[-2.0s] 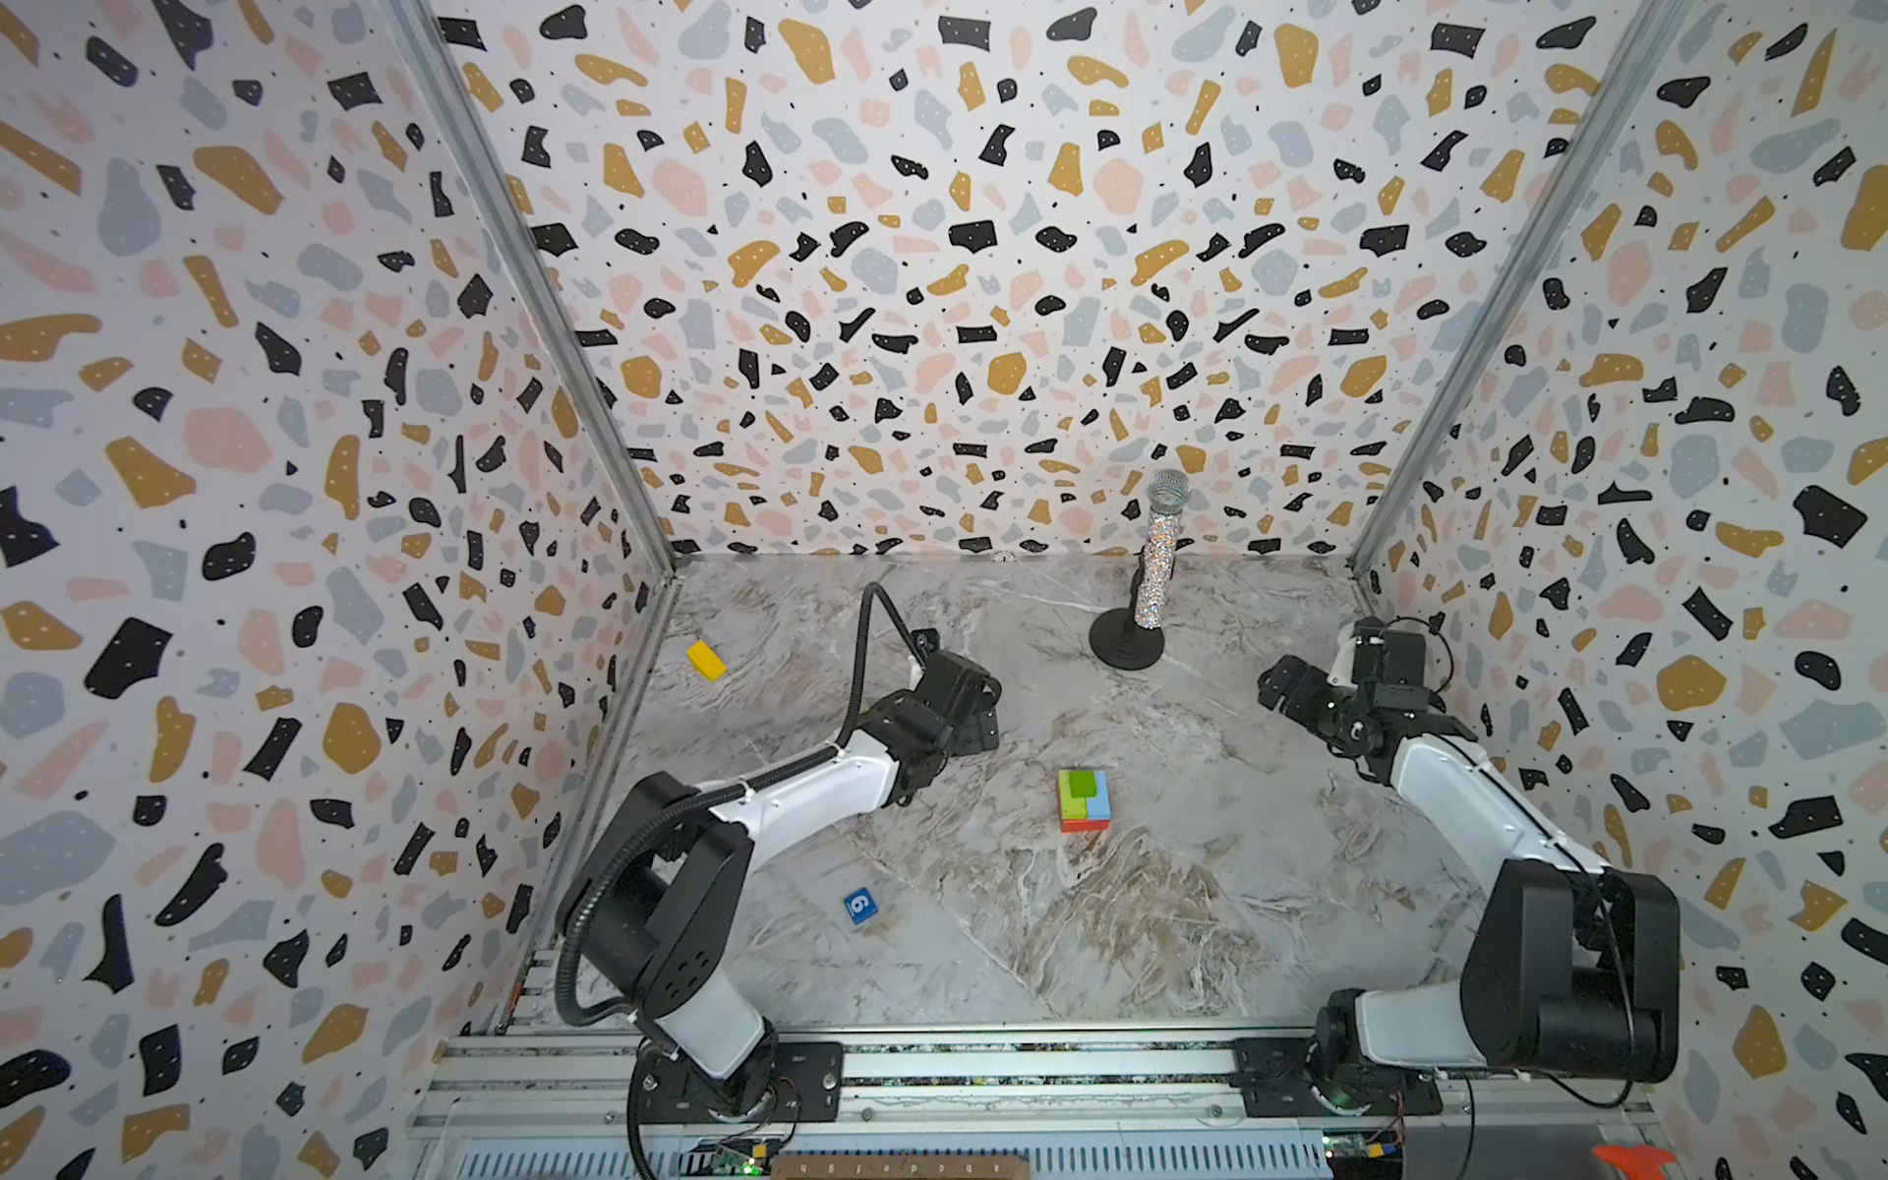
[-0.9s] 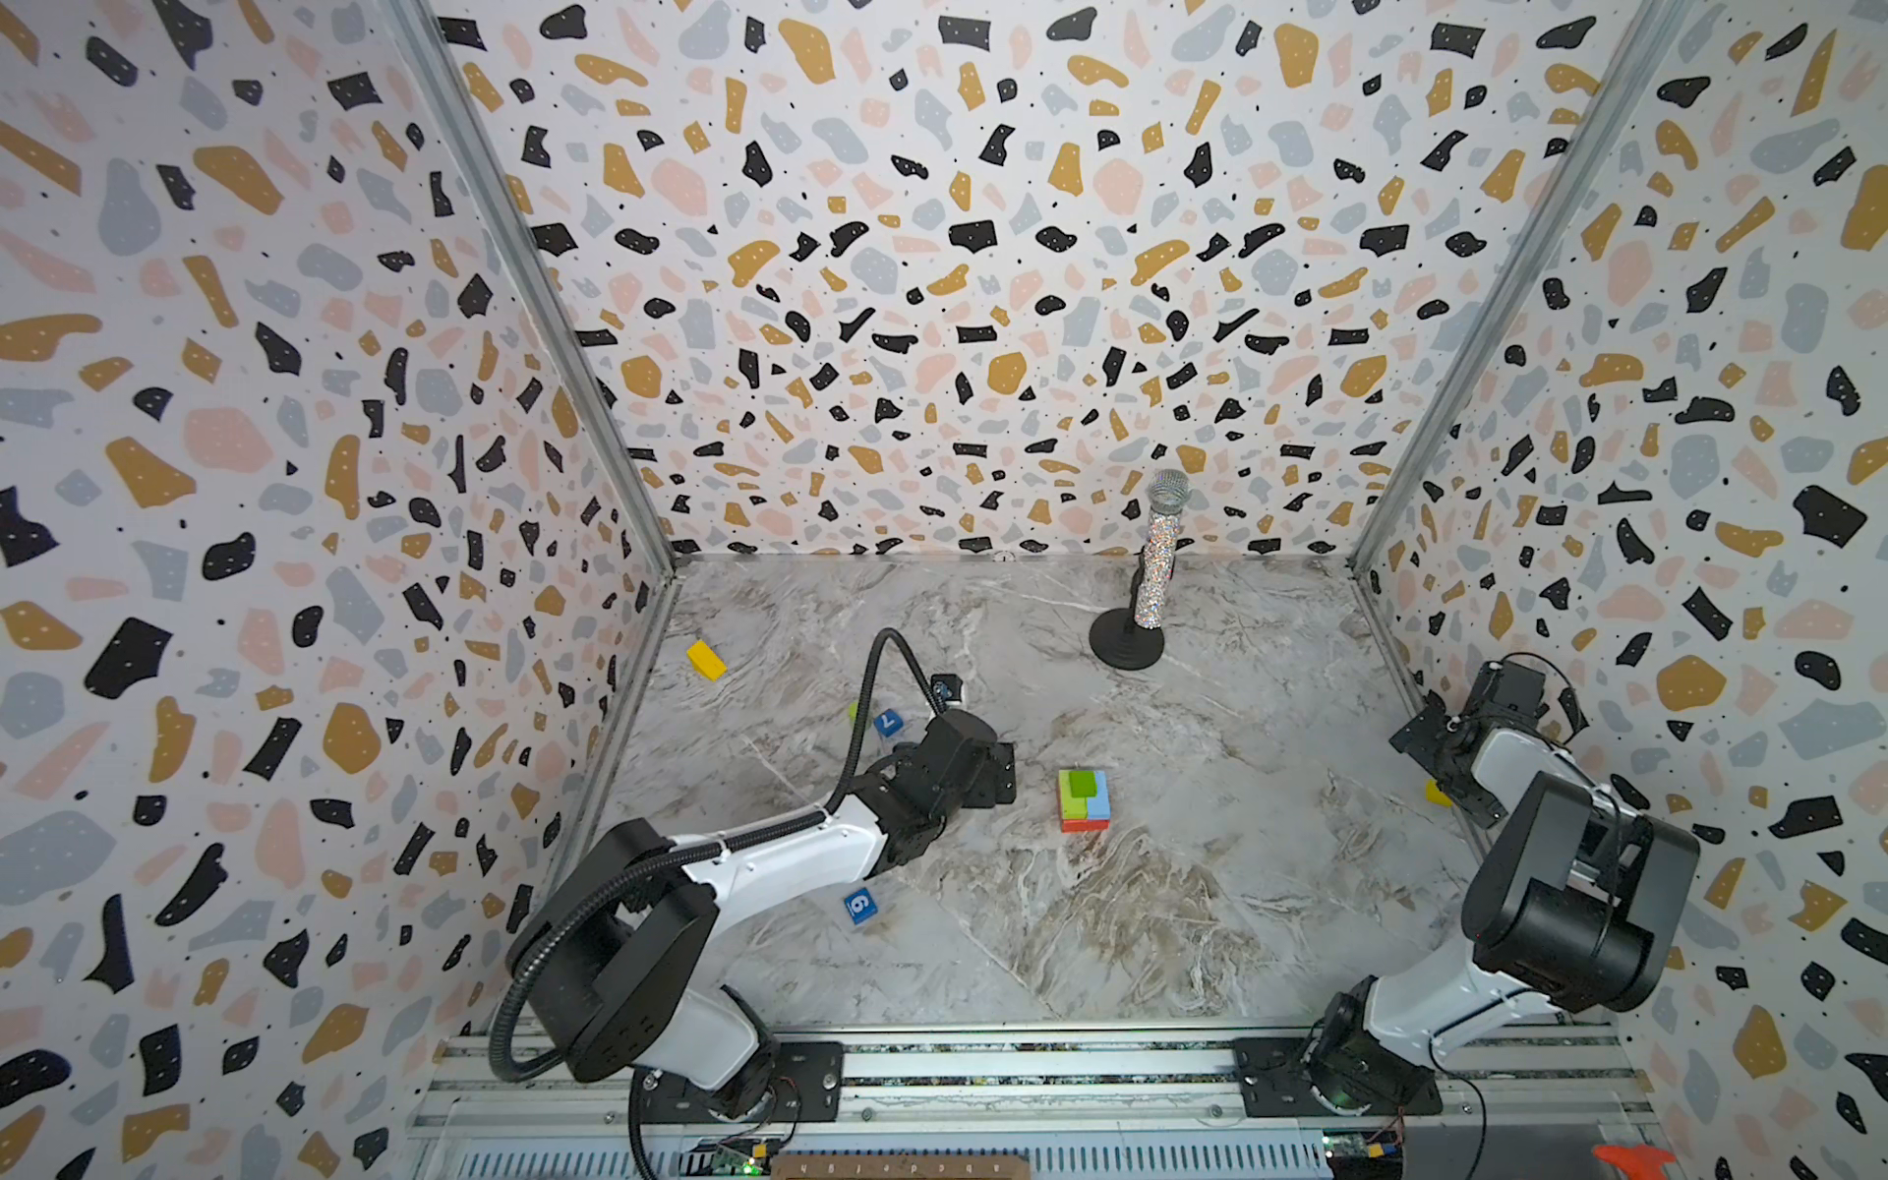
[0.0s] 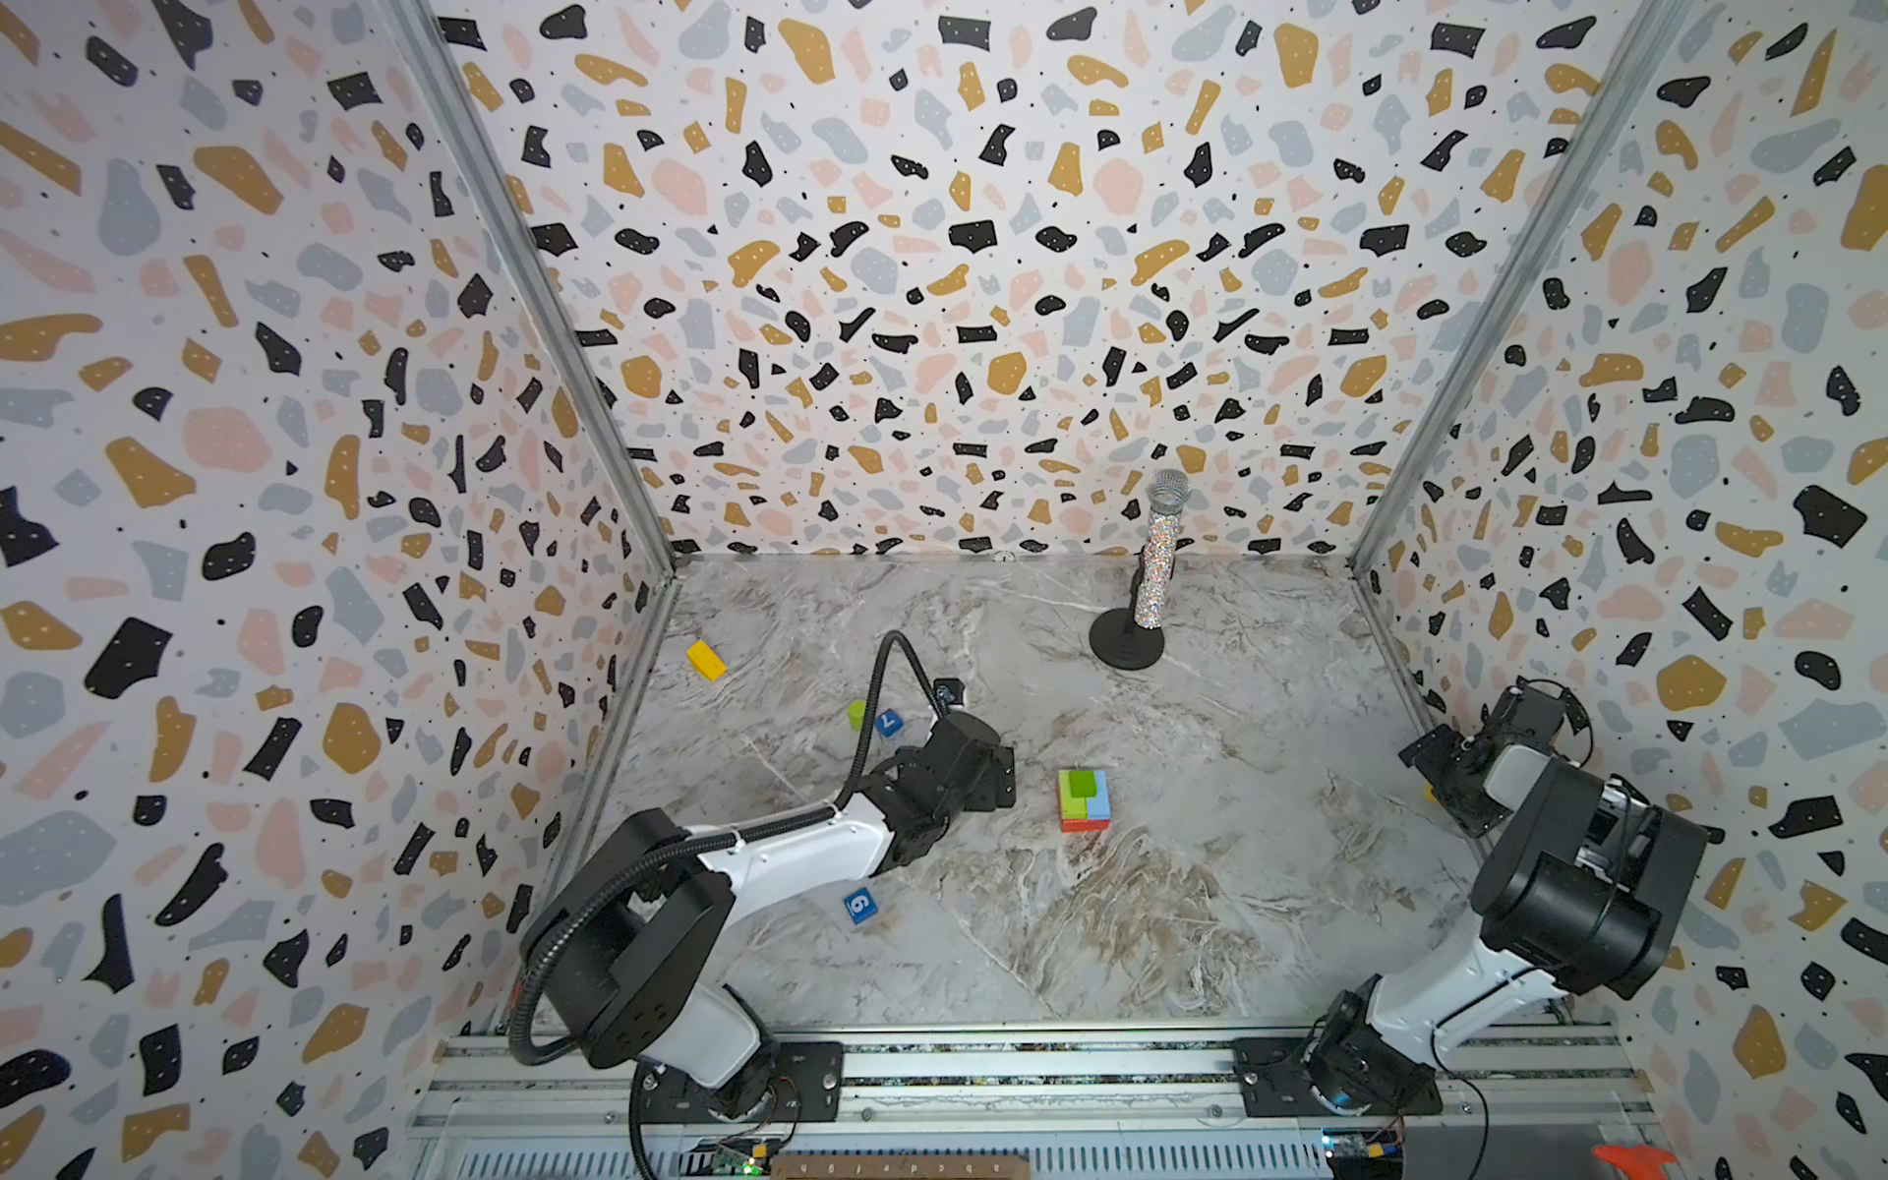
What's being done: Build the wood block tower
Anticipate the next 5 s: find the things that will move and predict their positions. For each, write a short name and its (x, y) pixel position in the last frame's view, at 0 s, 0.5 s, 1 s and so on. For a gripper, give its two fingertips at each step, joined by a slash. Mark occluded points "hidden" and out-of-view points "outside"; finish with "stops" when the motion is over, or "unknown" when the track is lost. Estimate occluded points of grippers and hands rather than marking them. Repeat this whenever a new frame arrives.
left gripper: (982, 767)/(1006, 799) (982, 767)/(1006, 799) (982, 767)/(1006, 799) (982, 767)/(1006, 799) (982, 767)/(1006, 799) (981, 766)/(1005, 797) (968, 767)/(992, 797) (946, 774)/(973, 803) stops
right gripper: (1401, 758)/(1428, 735) (1394, 757)/(1420, 732) (1384, 753)/(1411, 726) (1384, 751)/(1408, 726) (1389, 755)/(1409, 733) (1354, 744)/(1370, 722) (1266, 729)/(1277, 706) (1170, 732)/(1174, 708) (1115, 754)/(1116, 730) (1082, 770)/(1086, 747) (1080, 788)/(1086, 764)

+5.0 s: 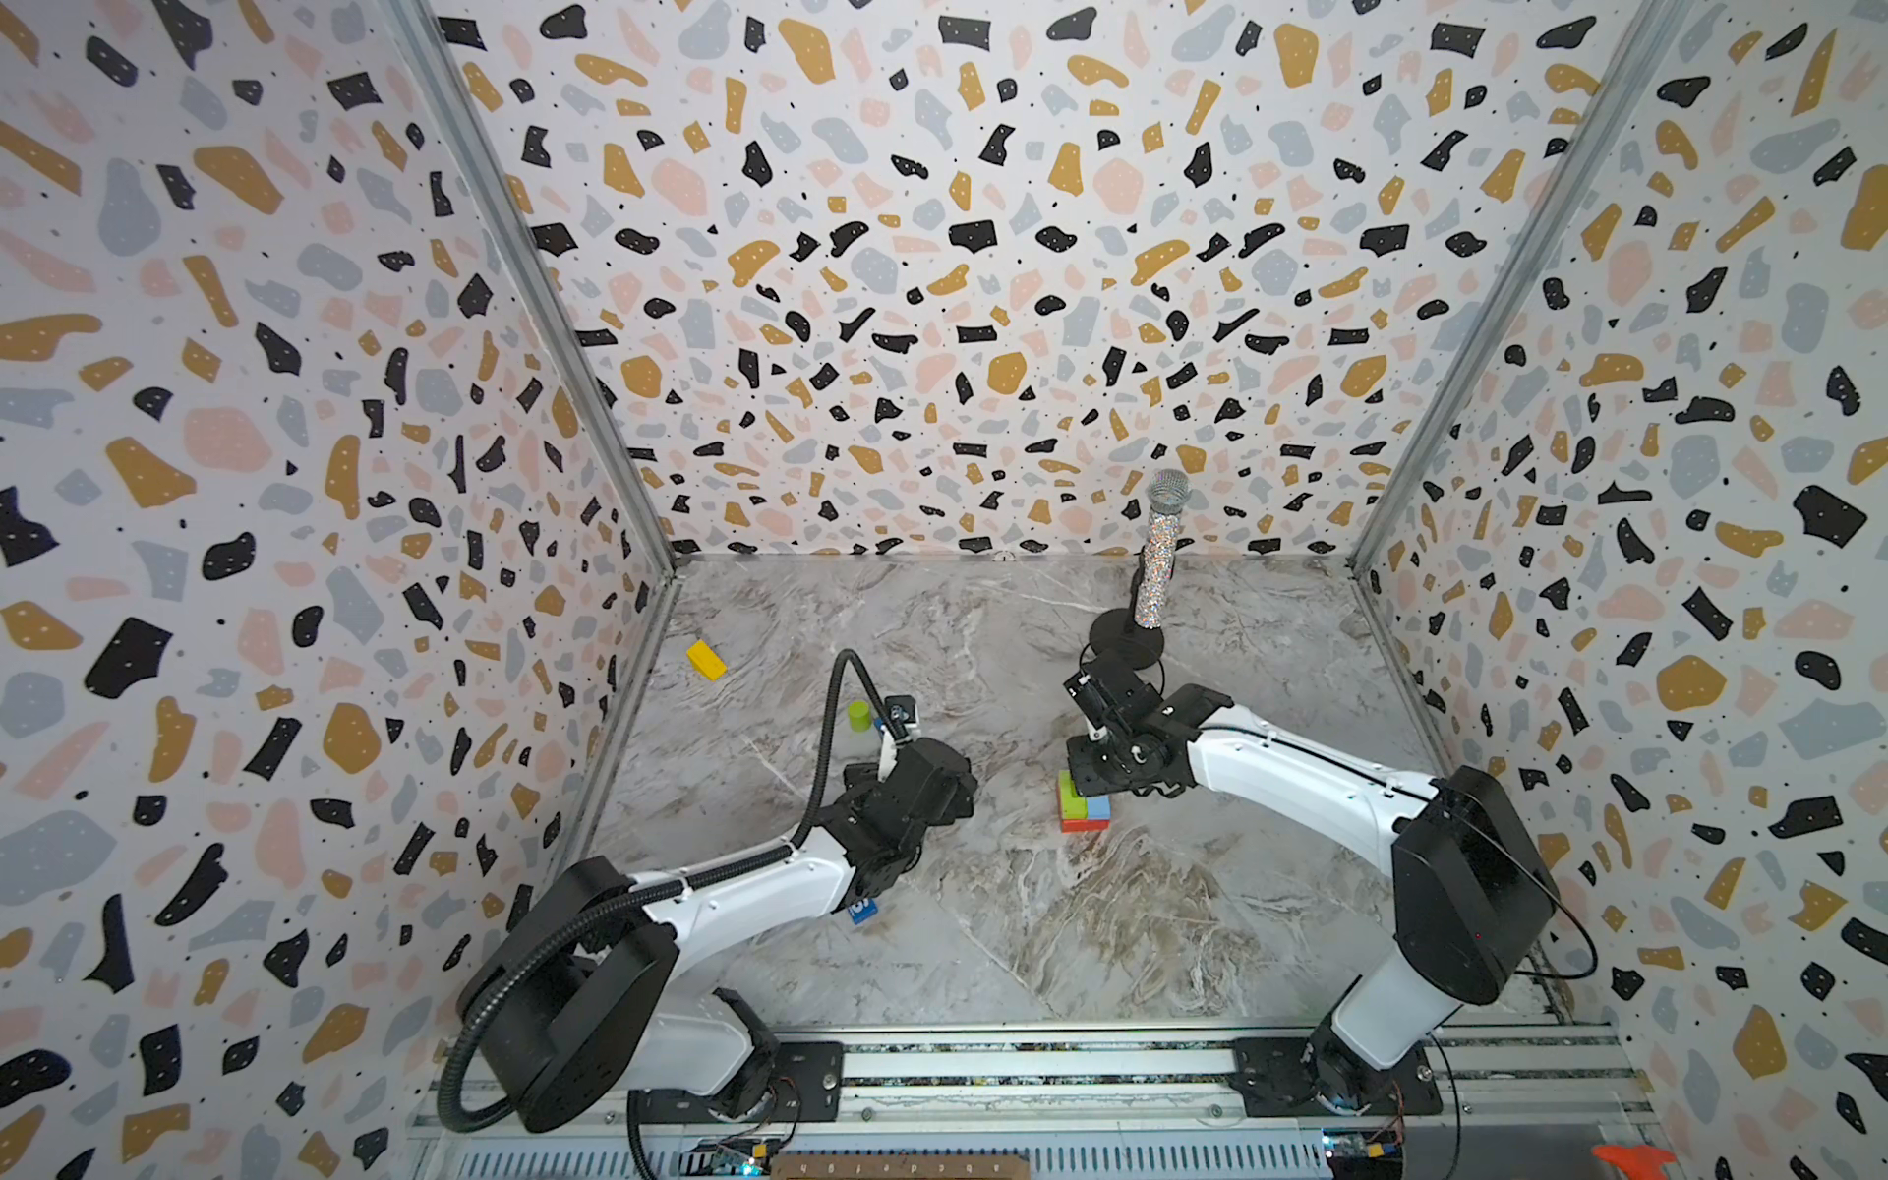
left gripper: (938, 779)/(965, 808) (936, 779)/(963, 808) (935, 779)/(962, 808) (935, 779)/(962, 808) (935, 779)/(962, 808) (935, 779)/(962, 808) (935, 779)/(962, 808) (934, 778)/(961, 807) (928, 766)/(956, 794) (915, 740)/(949, 762) (902, 717)/(939, 735)
right gripper: (1080, 788)/(1086, 764) (1078, 790)/(1086, 766) (1077, 791)/(1086, 767) (1077, 791)/(1086, 767) (1076, 792)/(1086, 768) (1074, 794)/(1086, 770) (1074, 794)/(1086, 770) (1073, 795)/(1084, 768) (1079, 781)/(1083, 746) (1108, 766)/(1095, 725) (1142, 787)/(1117, 736)

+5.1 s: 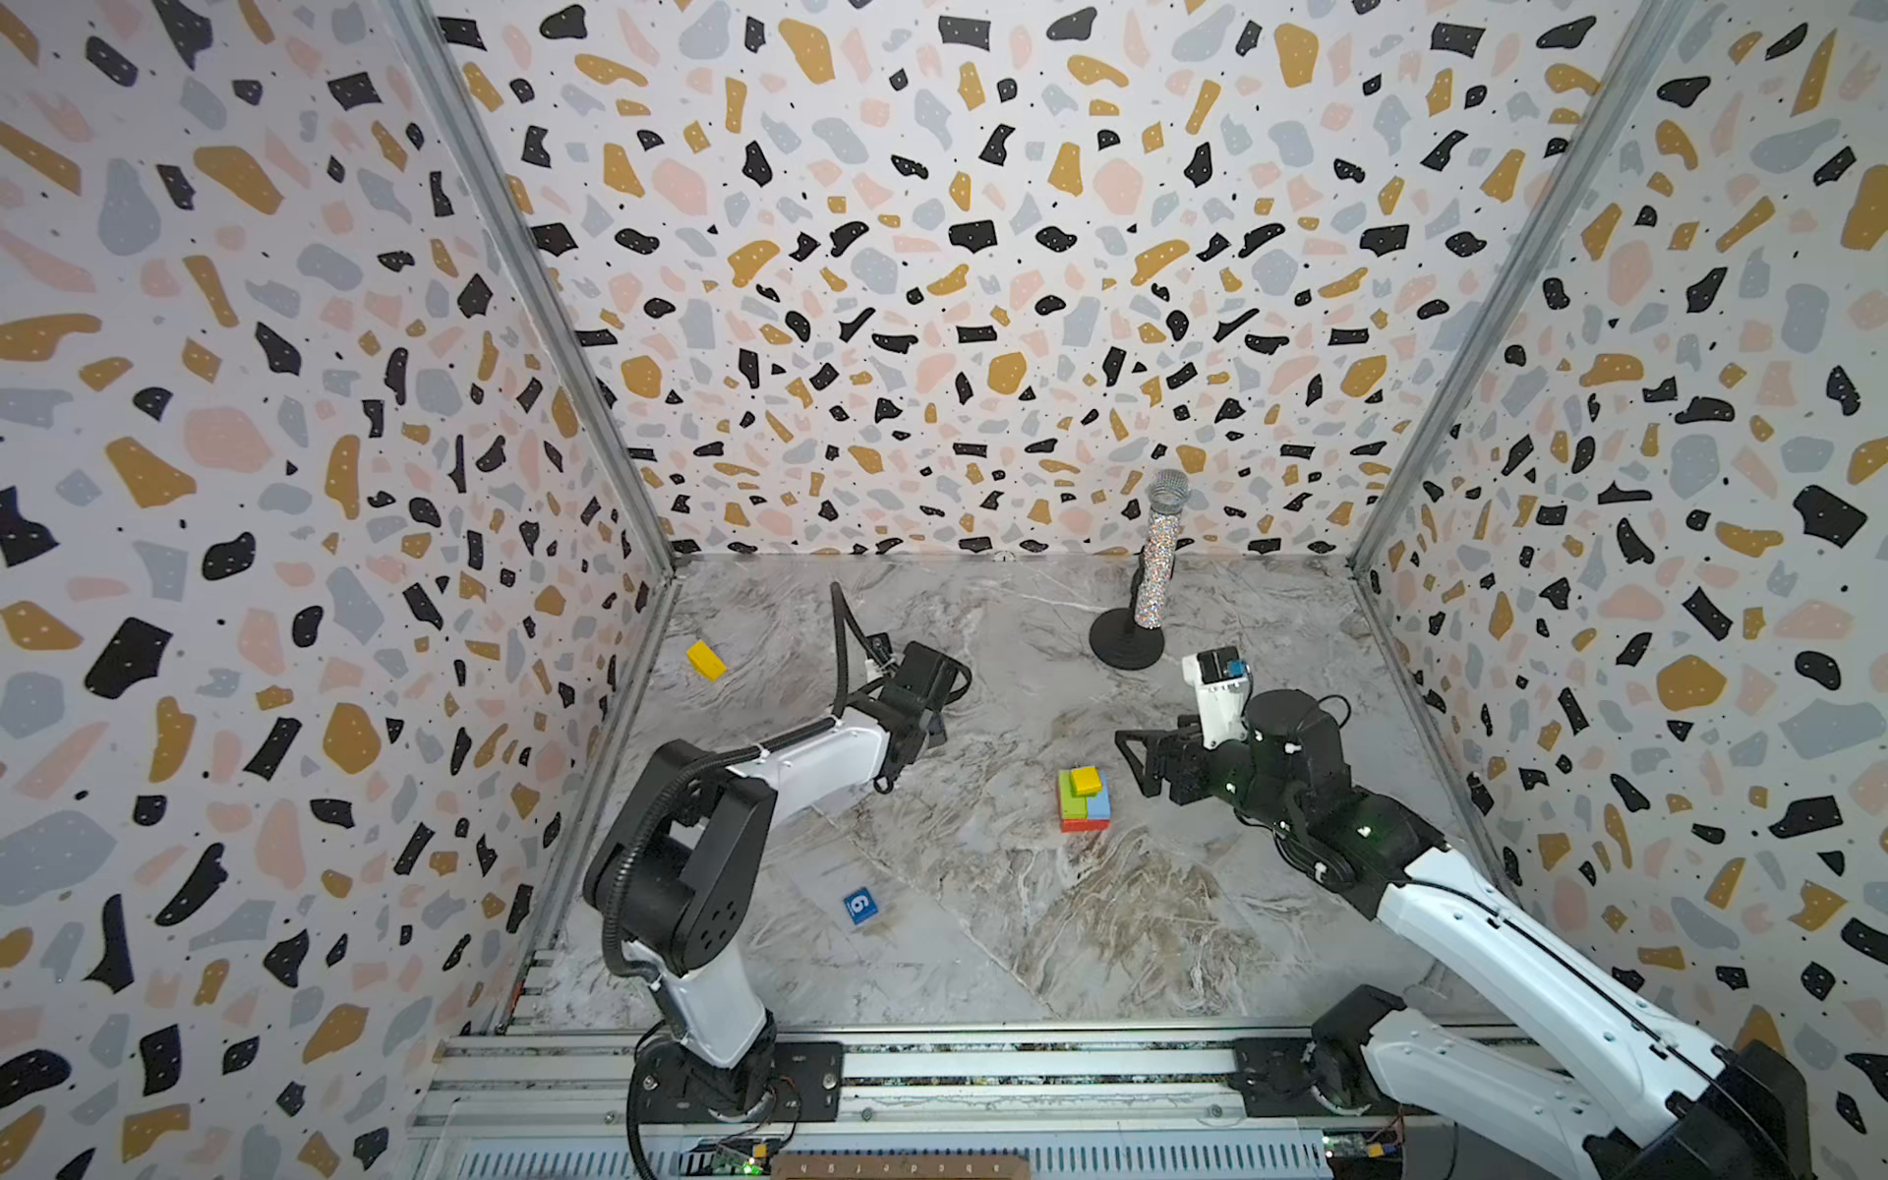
left gripper: (900, 717)/(938, 735) (890, 715)/(930, 733) (886, 713)/(925, 730) (887, 712)/(923, 728) (888, 711)/(921, 726) (888, 711)/(920, 726) (902, 705)/(931, 720) (965, 717)/(991, 734) (1020, 733)/(1044, 750) (1047, 753)/(1071, 770) (1071, 770)/(1095, 788)
right gripper: (1142, 791)/(1115, 737) (1138, 797)/(1107, 742) (1136, 800)/(1103, 744) (1136, 801)/(1103, 745) (1136, 802)/(1103, 746) (1136, 802)/(1103, 746) (1141, 800)/(1112, 749) (1155, 791)/(1131, 744) (1166, 784)/(1146, 740) stops

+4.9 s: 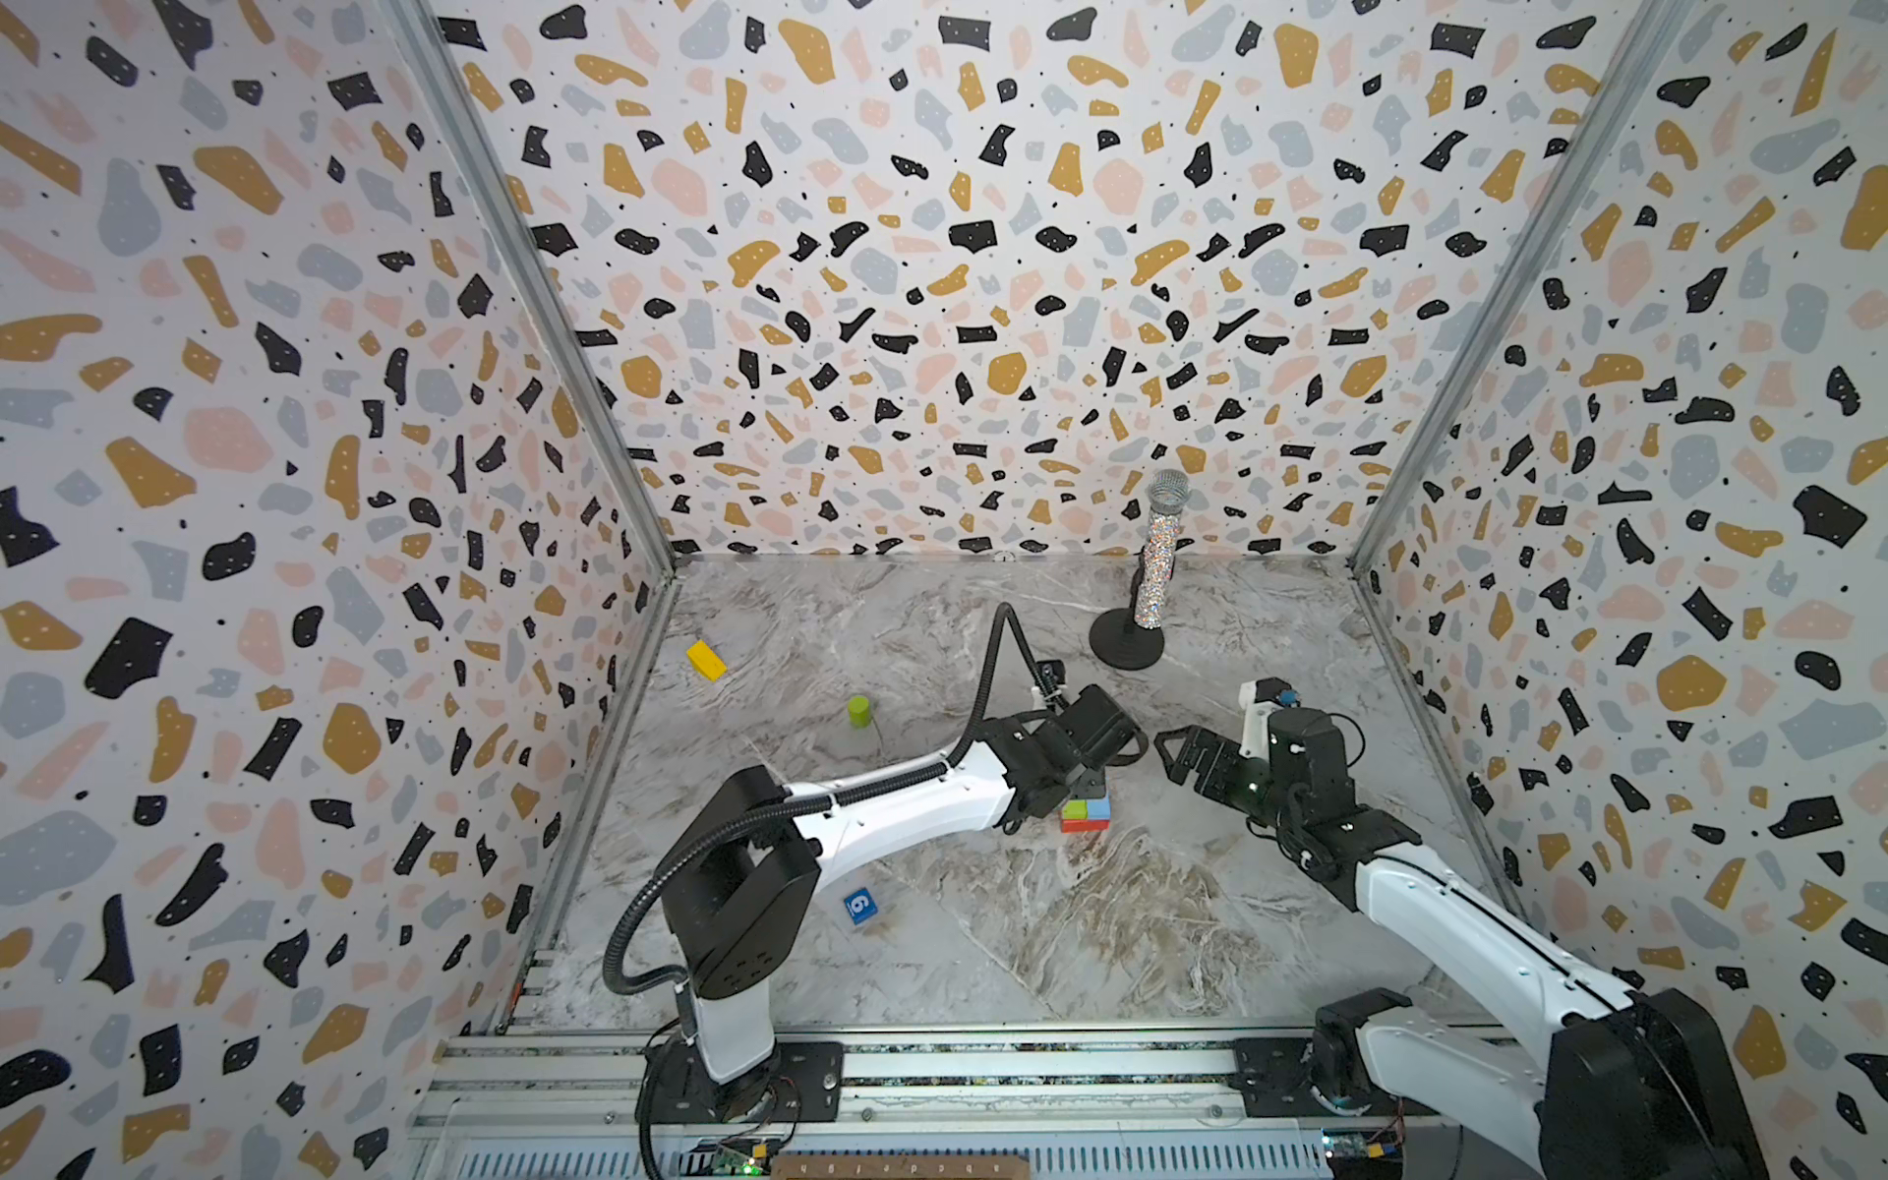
left gripper: (1071, 770)/(1094, 788) (1075, 772)/(1100, 791) (1080, 774)/(1106, 794) (1083, 776)/(1110, 796) (1086, 776)/(1112, 796) (1086, 774)/(1114, 796) (1086, 770)/(1118, 796) (1012, 769)/(1043, 795) (938, 767)/(968, 794) (917, 773)/(947, 802) (919, 773)/(948, 802)
right gripper: (1171, 782)/(1156, 737) (1171, 781)/(1158, 737) (1171, 779)/(1159, 737) (1171, 779)/(1159, 737) (1171, 779)/(1159, 737) (1170, 780)/(1158, 739) (1168, 785)/(1153, 743) (1131, 791)/(1116, 750) (1093, 798)/(1078, 757) (1077, 804)/(1064, 763) (1074, 805)/(1062, 763)

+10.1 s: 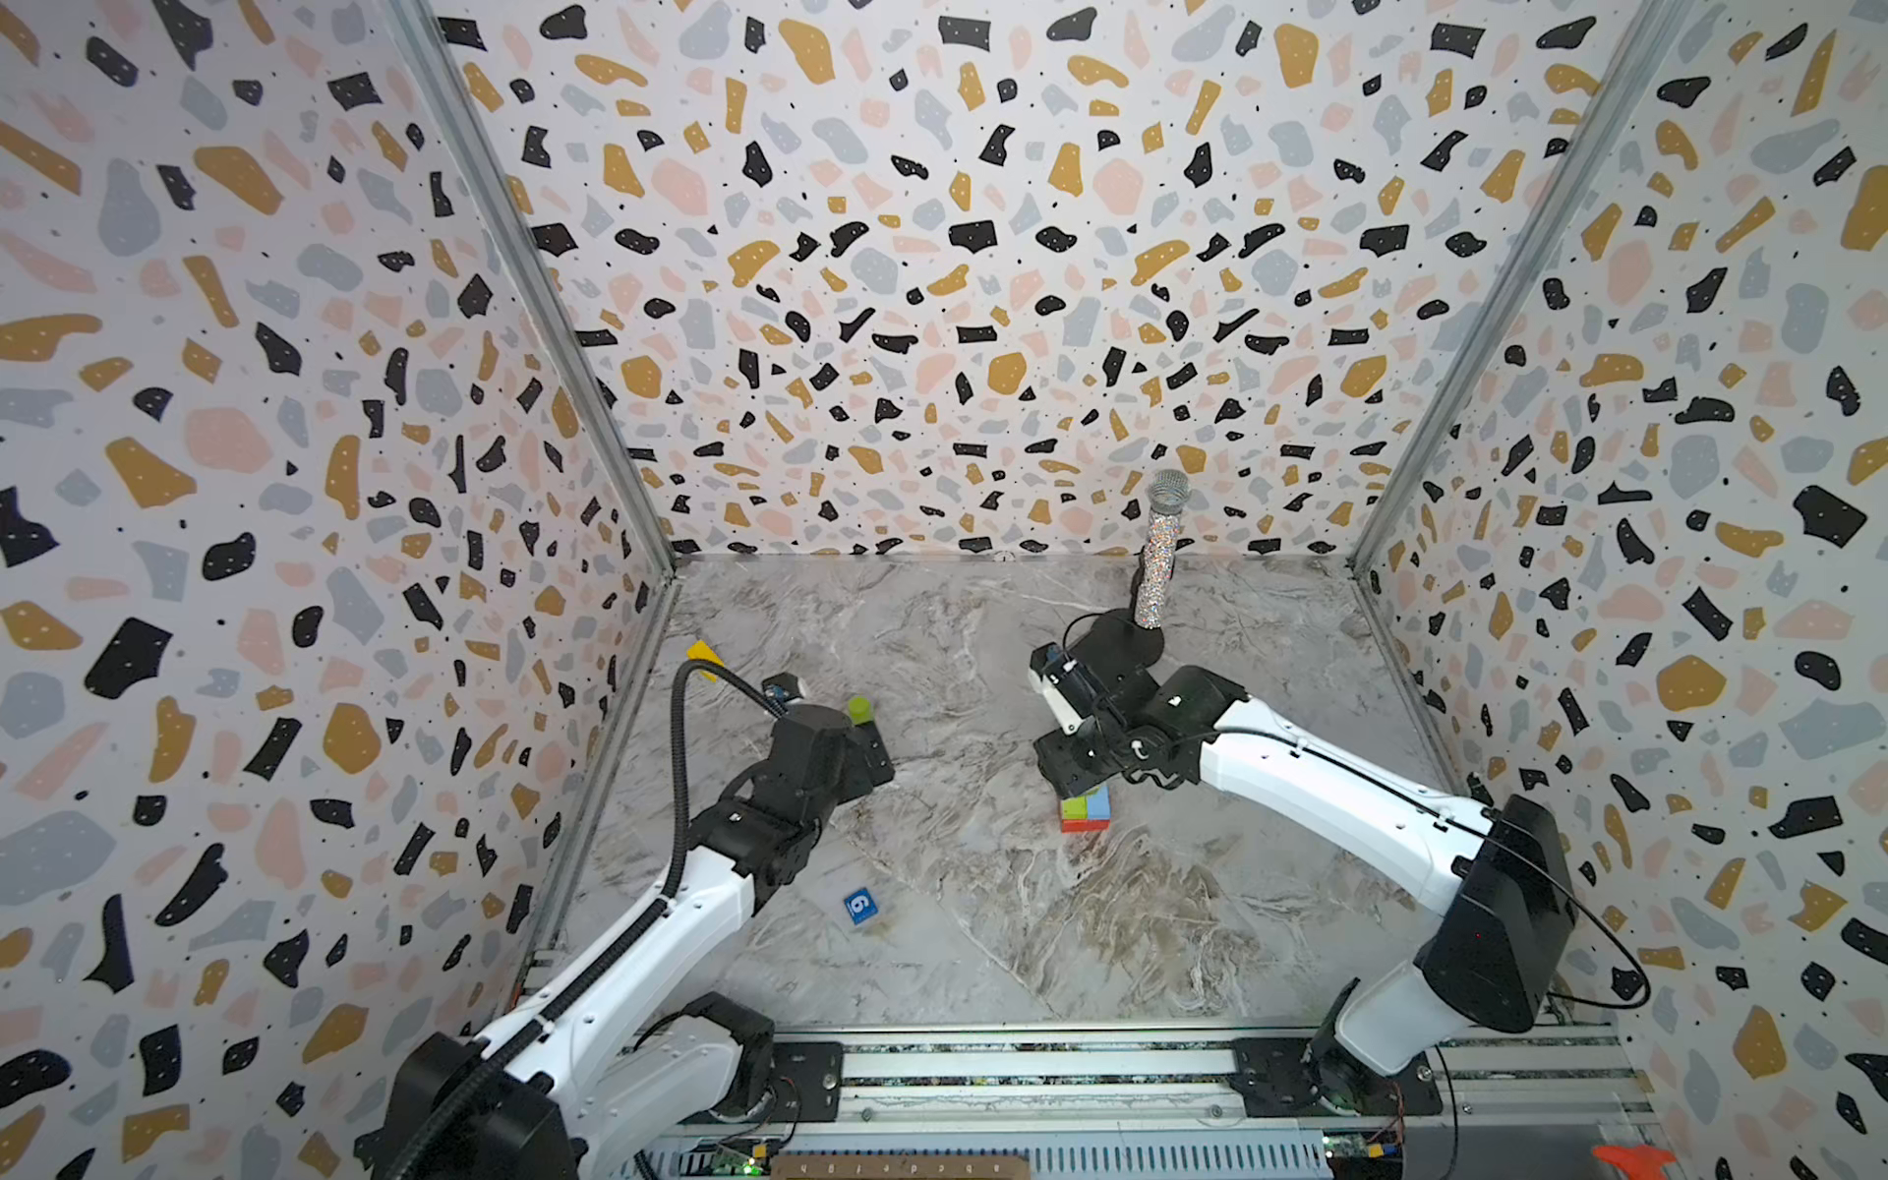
left gripper: (861, 746)/(888, 779) (773, 732)/(802, 762) (729, 743)/(758, 770) (731, 741)/(760, 768) (732, 740)/(761, 767) (740, 734)/(769, 762) (791, 726)/(818, 762) (869, 739)/(894, 781) (898, 748)/(923, 786) stops
right gripper: (1059, 794)/(1041, 752) (966, 885)/(937, 846) (901, 921)/(875, 883) (877, 938)/(851, 902) (867, 944)/(843, 912) (889, 925)/(869, 895) (953, 851)/(937, 819) (1049, 790)/(1043, 761) (1088, 785)/(1084, 756) stops

